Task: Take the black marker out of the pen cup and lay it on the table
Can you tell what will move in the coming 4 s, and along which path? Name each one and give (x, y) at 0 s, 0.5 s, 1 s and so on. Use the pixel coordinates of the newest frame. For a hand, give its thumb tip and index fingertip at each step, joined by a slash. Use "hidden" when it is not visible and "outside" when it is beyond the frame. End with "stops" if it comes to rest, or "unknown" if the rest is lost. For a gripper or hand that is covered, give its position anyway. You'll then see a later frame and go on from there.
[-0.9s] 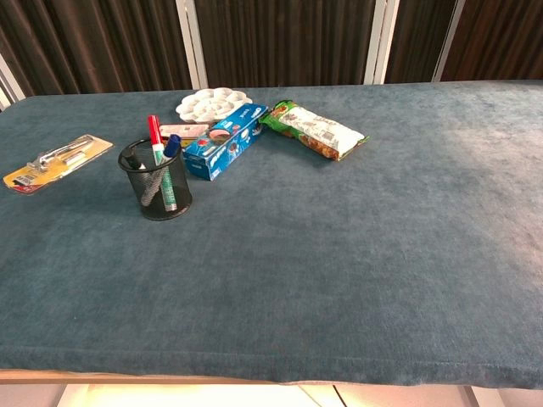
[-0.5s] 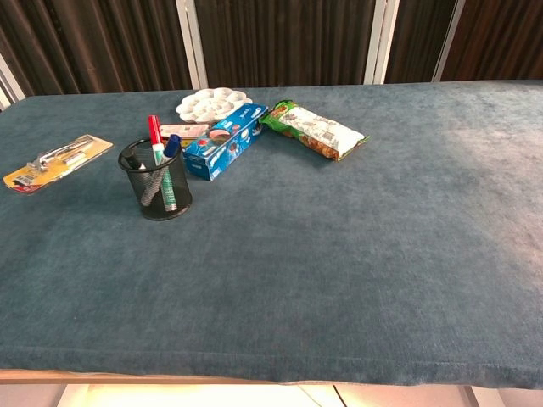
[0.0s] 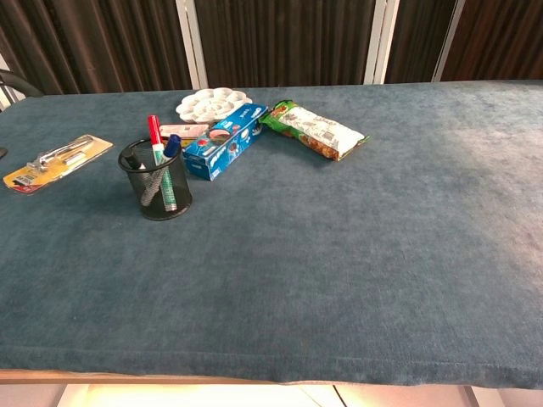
black-capped white marker: (150, 179) (150, 179) (151, 178) (151, 170) (134, 116) (189, 122) (238, 180) (253, 208) (250, 209)
five-fingered robot hand: (6, 151)/(42, 95) (100, 164)/(118, 131) (133, 165)/(137, 151) (129, 154)/(129, 147) (103, 101)/(102, 91) (170, 114)/(171, 104) (235, 185)/(238, 176) (169, 133)/(191, 43) outside

